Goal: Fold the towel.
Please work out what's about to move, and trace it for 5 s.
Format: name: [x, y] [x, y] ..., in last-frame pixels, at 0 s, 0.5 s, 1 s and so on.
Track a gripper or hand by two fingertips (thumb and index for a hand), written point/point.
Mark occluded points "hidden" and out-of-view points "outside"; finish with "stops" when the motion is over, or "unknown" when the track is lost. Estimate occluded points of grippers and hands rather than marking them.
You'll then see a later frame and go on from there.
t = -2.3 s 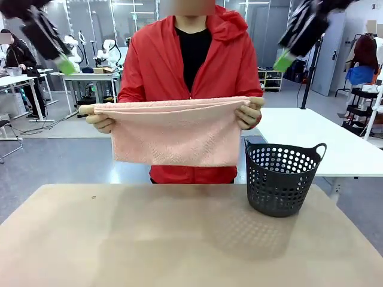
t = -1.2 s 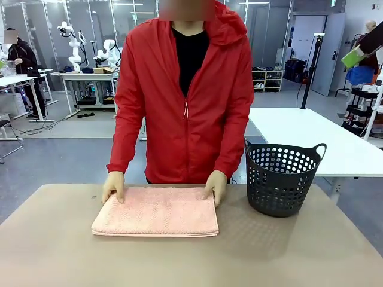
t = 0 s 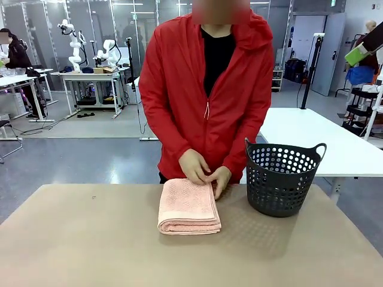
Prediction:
pink towel: [189, 207] [182, 222] [177, 240] [176, 245] stops
black perforated basket: [282, 179] [282, 179] [282, 179] [282, 179] [282, 179] [282, 179] [282, 179] [311, 158] [325, 126] [303, 118] [298, 115]
hand on the left: [209, 171]/[207, 181] [161, 167]/[158, 172] [137, 174]/[133, 179] [124, 184]/[119, 189] [140, 186]/[136, 192] [146, 186]/[142, 193] [214, 148]/[207, 172] [273, 124]/[277, 147] [317, 109]/[330, 119] [311, 105]/[320, 112] [304, 102]/[312, 109]
hand on the right: [205, 181]/[215, 198] [200, 202]/[212, 212] [201, 211]/[209, 223] [214, 189]/[211, 193] [219, 169]/[219, 171] [221, 162]/[223, 164] outside outside outside outside outside
robot's left gripper: outside outside outside outside outside outside outside outside [1, 79]/outside [56, 147]/[37, 149] [100, 185]/[84, 190]

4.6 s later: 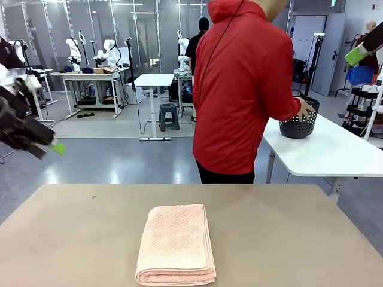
pink towel: [176, 245] [176, 245] [176, 245] [176, 245] [176, 245] [176, 245] [178, 245] [177, 244] [156, 241] [116, 240] [66, 243]
hand on the left: [307, 105]/[315, 111] [303, 101]/[311, 109] [272, 141]/[266, 146] [245, 160]/[248, 163] [244, 168]/[250, 169] [254, 171]/[253, 176] [246, 167]/[249, 170] [245, 161]/[250, 161] [247, 158]/[253, 158] [248, 160]/[253, 160] [249, 163]/[254, 163]
robot's left gripper: [67, 156]/[49, 159] [106, 192]/[91, 199] [130, 215]/[116, 224] [144, 229]/[133, 240] [153, 232]/[142, 245] [160, 233]/[153, 241] [160, 234]/[157, 239] [159, 236]/[157, 238] [143, 229]/[142, 231] [96, 228]/[95, 230] [44, 234]/[43, 236]

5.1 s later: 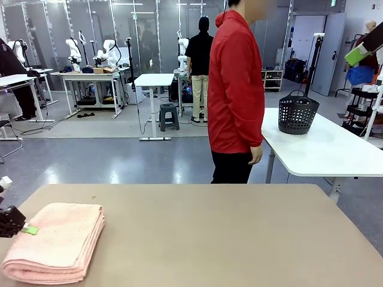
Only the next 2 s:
pink towel: [56, 243] [44, 242] stops
hand on the left: [249, 163]/[254, 163] [251, 162]/[255, 163] [257, 159]/[261, 159] [254, 158]/[259, 158] [247, 157]/[251, 158]
robot's left gripper: [36, 235]/[35, 236] [25, 227]/[15, 236] [16, 225]/[2, 235] [0, 217]/outside [0, 219]/outside

